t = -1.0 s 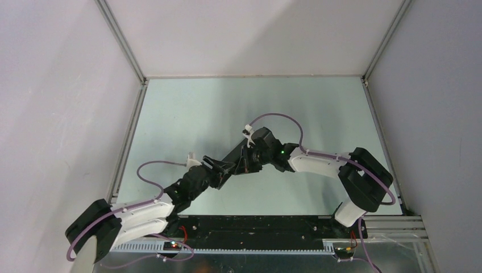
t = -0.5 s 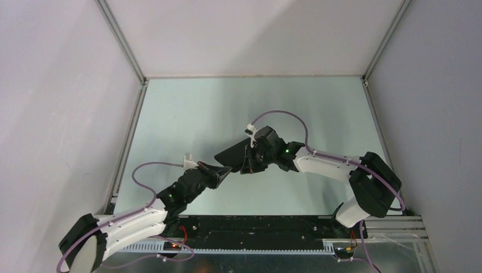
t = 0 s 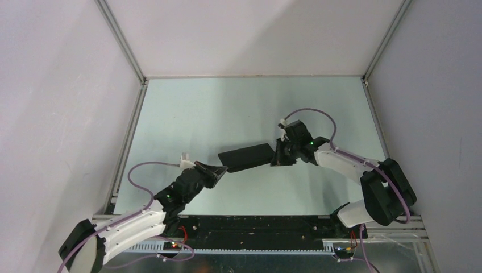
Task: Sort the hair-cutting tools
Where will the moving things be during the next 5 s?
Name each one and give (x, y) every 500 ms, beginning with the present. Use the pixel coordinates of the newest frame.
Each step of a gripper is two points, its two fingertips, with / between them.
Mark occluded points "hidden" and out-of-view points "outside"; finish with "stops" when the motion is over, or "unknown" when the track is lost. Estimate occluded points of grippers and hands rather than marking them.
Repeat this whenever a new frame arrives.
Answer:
black zippered case: (247, 158) (246, 162) (237, 163) (228, 164) (227, 163) (225, 163) (229, 159) (239, 154) (260, 157) (244, 163) (235, 159)
robot's left gripper: (226, 167)/(226, 167) (214, 160)/(218, 155) (206, 165)/(216, 153) (213, 181)/(223, 168) (229, 178)/(236, 167) (231, 174)/(236, 164) (232, 168)/(232, 168) (238, 164)/(238, 164) (244, 163)/(248, 158) (227, 176)/(235, 165) (229, 182)/(237, 169)
robot's right gripper: (272, 164)/(272, 164) (277, 168)/(277, 168) (256, 176)/(256, 176) (249, 181)/(249, 181) (244, 180)/(244, 180) (242, 181)/(242, 181) (251, 178)/(251, 178) (273, 164)/(273, 164) (287, 161)/(287, 161) (265, 179)/(265, 179) (248, 176)/(248, 176)

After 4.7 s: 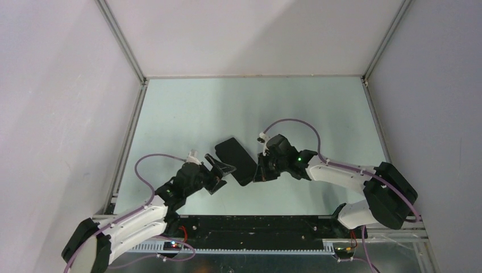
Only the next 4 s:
black zippered case: (236, 161) (233, 158) (233, 154) (229, 154) (228, 141) (231, 134) stops
robot's left gripper: (226, 181)/(234, 168) (233, 178)/(239, 169) (233, 169)/(233, 169) (230, 167)/(230, 167) (230, 161)/(230, 161) (231, 148)/(236, 141) (203, 134)/(217, 125) (141, 140)/(158, 127) (133, 155)/(155, 143)
robot's right gripper: (254, 180)/(254, 180) (245, 175)/(245, 175) (249, 175)/(249, 175) (268, 163)/(268, 163) (289, 144)/(305, 146) (312, 147)/(330, 144) (323, 146)/(345, 146) (346, 144)/(373, 149) (351, 150)/(377, 158)

